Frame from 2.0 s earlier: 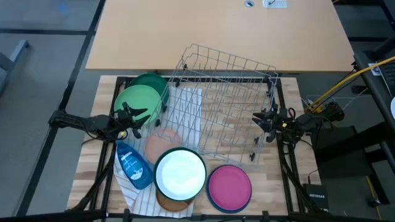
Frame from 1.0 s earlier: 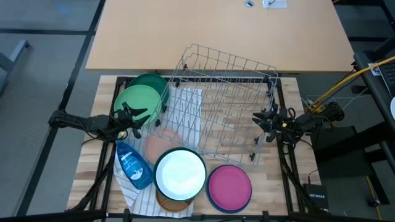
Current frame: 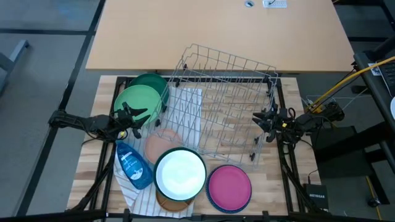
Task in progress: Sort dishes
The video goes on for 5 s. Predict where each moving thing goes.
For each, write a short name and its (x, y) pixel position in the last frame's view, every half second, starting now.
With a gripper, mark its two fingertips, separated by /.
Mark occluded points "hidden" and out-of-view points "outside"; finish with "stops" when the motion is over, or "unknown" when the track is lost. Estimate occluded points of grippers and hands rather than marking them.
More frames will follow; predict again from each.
robot's left gripper: (148, 110)/(150, 115) (148, 110)/(150, 115) (148, 110)/(150, 115) (128, 89)/(132, 93) (106, 75)/(111, 77) (132, 87)/(136, 91) (150, 87)/(155, 90) (131, 79)/(136, 81) (121, 89)/(127, 91) (118, 93)/(124, 95) (116, 95)/(121, 98)

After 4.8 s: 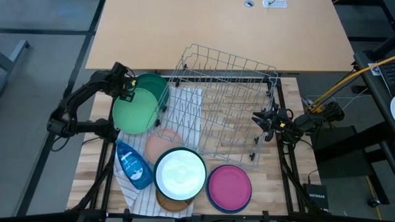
light green plate: (135, 110) (135, 110) (136, 110) (134, 106) (131, 101) (126, 82) (126, 59) (144, 45) (177, 55) (211, 76) (217, 103)
robot's left gripper: (116, 94)/(122, 97) (116, 97)/(122, 99) (119, 99)/(121, 100) (118, 101)/(118, 101) (112, 92)/(112, 92) (99, 75)/(99, 75) (94, 57)/(94, 57) (117, 43)/(117, 43) (150, 44)/(150, 44) (191, 59)/(191, 59) (198, 76)/(198, 76)
robot's right gripper: (252, 118)/(253, 114) (252, 118)/(253, 114) (251, 120)/(252, 115) (251, 120)/(252, 115) (251, 120)/(252, 115) (251, 119)/(252, 115) (258, 106)/(259, 104) (270, 92)/(270, 92) (264, 98)/(263, 99) (254, 108)/(252, 109) (258, 105)/(255, 106)

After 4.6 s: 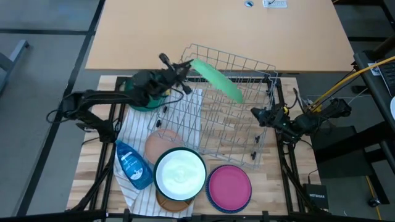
light green plate: (217, 81) (217, 109) (212, 124) (208, 132) (205, 139) (205, 144) (208, 143) (212, 137) (217, 124) (220, 104) (236, 88)
robot's left gripper: (194, 61)/(194, 61) (199, 79)/(199, 79) (197, 94)/(197, 94) (191, 101)/(191, 101) (189, 107)/(189, 107) (190, 111)/(190, 111) (192, 111)/(192, 111) (196, 109)/(196, 110) (191, 77)/(196, 83) (185, 65)/(191, 68) (176, 65)/(182, 67)
robot's right gripper: (253, 109)/(251, 110) (258, 107)/(255, 108) (249, 117)/(246, 117) (246, 123)/(243, 123) (242, 134)/(237, 132) (241, 139)/(236, 137) (245, 146)/(240, 142) (243, 142)/(243, 142) (247, 136)/(246, 136) (246, 114)/(245, 114) (248, 95)/(248, 95)

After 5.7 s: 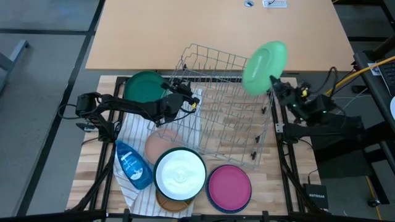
light green plate: (264, 68) (267, 75) (268, 79) (266, 79) (265, 81) (265, 83) (265, 85) (265, 86) (268, 86) stops
robot's left gripper: (185, 78)/(190, 81) (187, 79)/(191, 82) (187, 79)/(191, 83) (187, 80)/(191, 83) (187, 80)/(192, 84) (187, 80)/(192, 84) (187, 80)/(192, 84) (188, 81)/(193, 84) (189, 82)/(193, 86) (188, 82)/(193, 86) (167, 83)/(171, 87)
robot's right gripper: (270, 76)/(270, 76) (270, 80)/(270, 80) (268, 83)/(268, 83) (265, 85)/(266, 85) (263, 87)/(263, 87) (263, 91)/(263, 91) (264, 92)/(266, 91) (263, 93)/(268, 91) (270, 97)/(274, 96) (274, 104)/(277, 102) (272, 113)/(275, 111)

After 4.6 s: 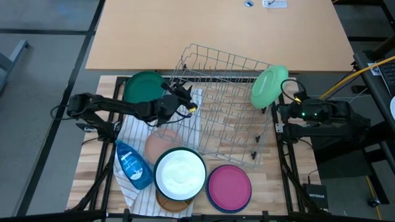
white plate with dark green rim: (180, 175) (180, 175) (180, 175) (180, 175) (181, 174) (188, 170) (194, 161) (200, 153) (203, 148) stops
robot's left gripper: (187, 81)/(192, 85) (160, 84)/(164, 87) (141, 102)/(144, 106) (141, 111)/(143, 116) (142, 107)/(144, 112) (139, 108)/(142, 112) (136, 93)/(141, 94) (132, 84)/(137, 84) (133, 89)/(138, 89) (130, 86)/(134, 84) (128, 86)/(130, 82)
robot's right gripper: (273, 107)/(277, 106) (272, 113)/(275, 111) (269, 117)/(273, 115) (269, 119)/(272, 117) (269, 119)/(272, 117) (269, 119)/(272, 117) (269, 119)/(272, 117) (269, 119)/(273, 117) (269, 120)/(272, 118) stops

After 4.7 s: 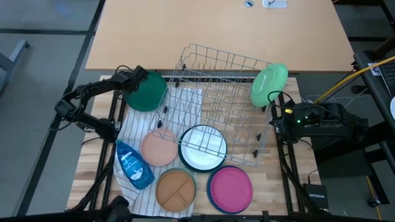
robot's left gripper: (128, 86)/(132, 83) (126, 85)/(130, 82) (127, 89)/(132, 87) (155, 76)/(159, 74) (141, 62)/(146, 62) (144, 71)/(147, 73) (144, 72)/(148, 74) (147, 90)/(150, 93) (140, 107)/(141, 111) (140, 109)/(141, 114) (142, 111)/(142, 116)

